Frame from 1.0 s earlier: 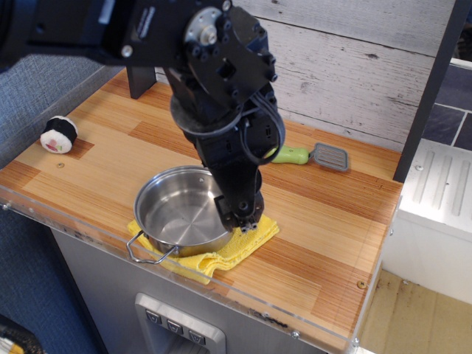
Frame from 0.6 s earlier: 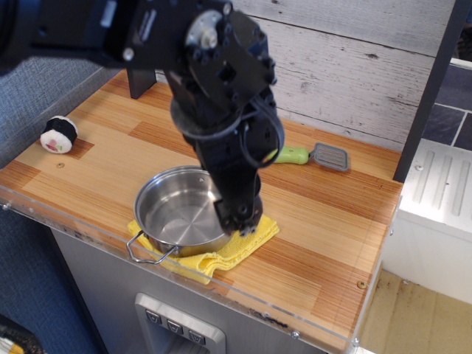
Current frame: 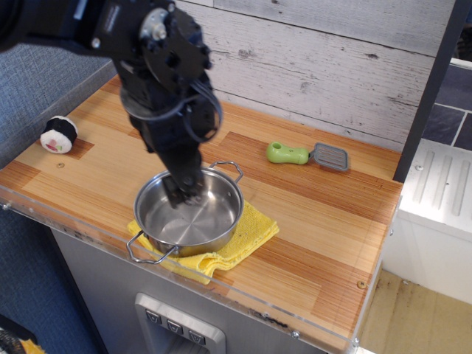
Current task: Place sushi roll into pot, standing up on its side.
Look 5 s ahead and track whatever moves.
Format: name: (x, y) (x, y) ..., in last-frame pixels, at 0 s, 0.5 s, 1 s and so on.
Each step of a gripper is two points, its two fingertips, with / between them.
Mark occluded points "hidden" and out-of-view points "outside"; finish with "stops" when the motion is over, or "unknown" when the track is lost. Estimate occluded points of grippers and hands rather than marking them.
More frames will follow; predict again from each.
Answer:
plush sushi roll: (59, 135) (59, 135) (59, 135) (59, 135) (59, 135) (57, 134) (49, 132) (46, 133) (70, 131) (98, 121) (136, 143)
black robot gripper: (193, 201)/(174, 201) (139, 173)/(131, 169) (69, 158)/(90, 156) (32, 154)/(54, 154) (63, 161)/(77, 158) (73, 163)/(83, 154) (63, 161)/(74, 140) (62, 162)/(73, 138) (84, 156)/(97, 142) (110, 149)/(124, 134) (144, 172)/(163, 153)

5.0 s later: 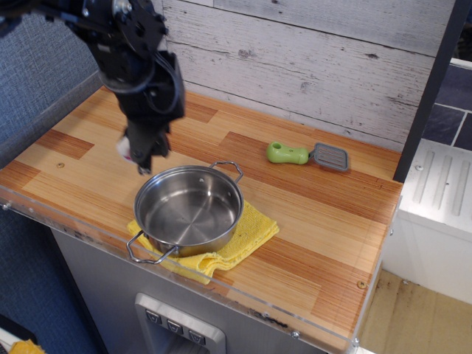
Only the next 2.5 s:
plush sushi roll: (136, 143) (178, 185) (190, 209) (183, 218) (190, 218) (191, 219)
black robot gripper: (144, 172)/(163, 153) (181, 213)/(205, 193) (190, 239)/(215, 220) (186, 242)/(208, 230) (188, 239)/(209, 235) (181, 190)/(205, 187)

